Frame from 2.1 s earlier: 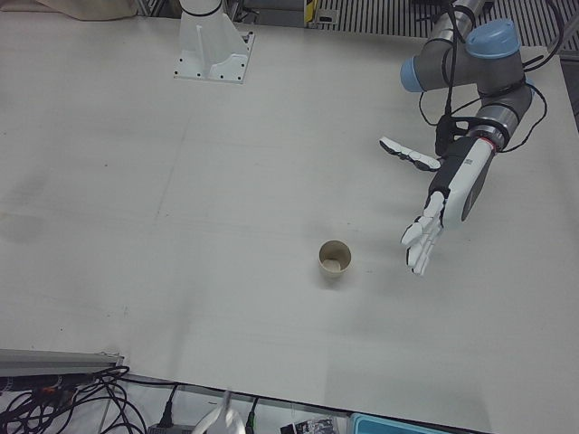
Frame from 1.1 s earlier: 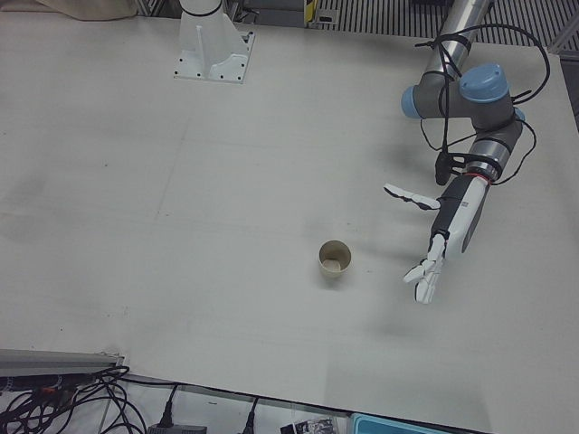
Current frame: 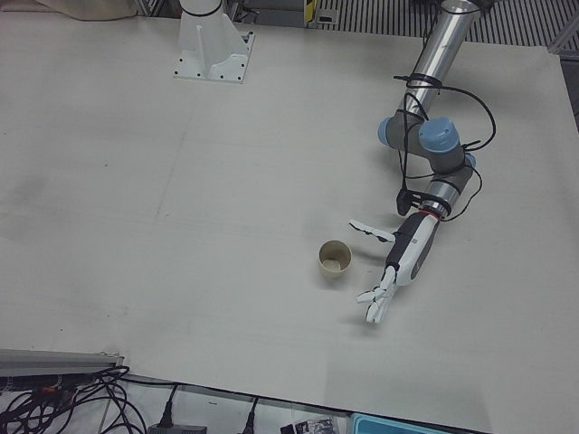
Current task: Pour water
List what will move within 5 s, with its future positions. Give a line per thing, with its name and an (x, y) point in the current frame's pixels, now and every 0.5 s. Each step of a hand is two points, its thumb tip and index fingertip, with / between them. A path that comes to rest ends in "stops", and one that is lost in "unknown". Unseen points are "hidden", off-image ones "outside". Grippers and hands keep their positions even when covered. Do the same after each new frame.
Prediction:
beige cup: (335, 259) (335, 259) (334, 259) (332, 259) (331, 259) (331, 259) (328, 256) (324, 253) (319, 250) (307, 232) (294, 214)
white five-fingered robot hand: (350, 222)/(357, 299) (335, 225)/(339, 297) (322, 228)/(322, 296) (317, 232)/(318, 295) (316, 233)/(316, 294) (317, 232)/(317, 292) (314, 233)/(314, 284) (310, 234)/(310, 273) (305, 235)/(307, 262) (289, 216)/(291, 248) (272, 196)/(276, 233)

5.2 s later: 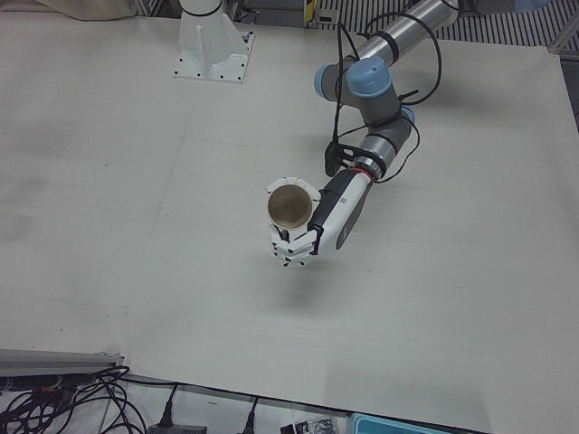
beige cup: (290, 208) (287, 190) (289, 184) (293, 187) (297, 189) (301, 191) (306, 194) (310, 196) (319, 195) (324, 190) (329, 185)
white five-fingered robot hand: (267, 190)/(271, 228) (261, 172)/(267, 212) (261, 168)/(268, 207) (266, 172)/(273, 210) (270, 177)/(278, 212) (274, 180)/(283, 214) (278, 183)/(287, 217) (283, 185)/(292, 219) (291, 184)/(300, 217) (296, 180)/(305, 212) (301, 175)/(309, 208)

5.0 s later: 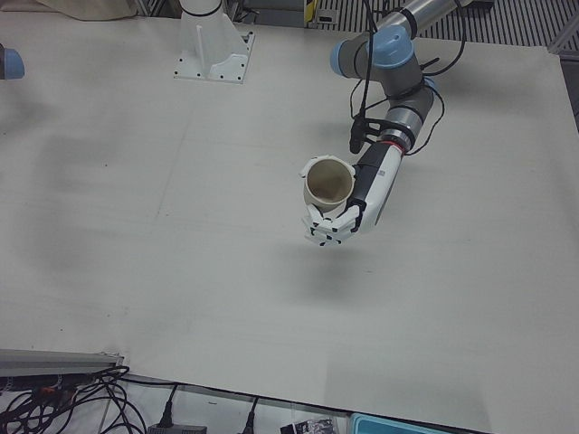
beige cup: (329, 184) (277, 172) (194, 152) (111, 132) (57, 117) (37, 108) (32, 104) (27, 101) (25, 99) (22, 97) (47, 118)
white five-fingered robot hand: (301, 175)/(309, 207) (257, 158)/(260, 193) (180, 136)/(175, 173) (104, 114)/(90, 153) (55, 98)/(36, 138) (37, 90)/(15, 131) (32, 86)/(8, 127) (28, 82)/(3, 124) (25, 80)/(2, 122) (22, 78)/(0, 121) (46, 97)/(25, 141)

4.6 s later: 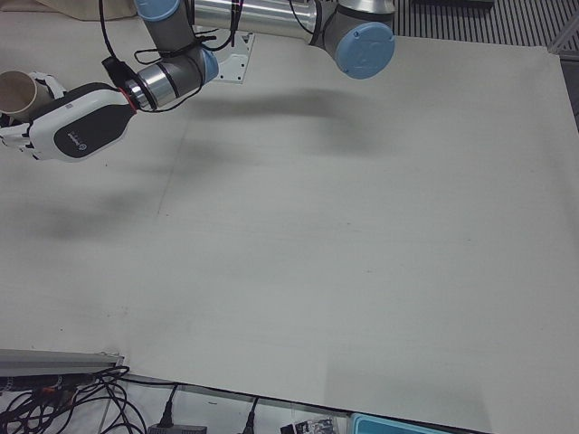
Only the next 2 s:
beige cup: (22, 97) (52, 122) (100, 150) (234, 188) (354, 222)
white five-fingered robot hand: (22, 78)/(0, 120) (51, 101)/(30, 145) (96, 129)/(77, 172) (220, 173)/(215, 208) (332, 212)/(338, 241)

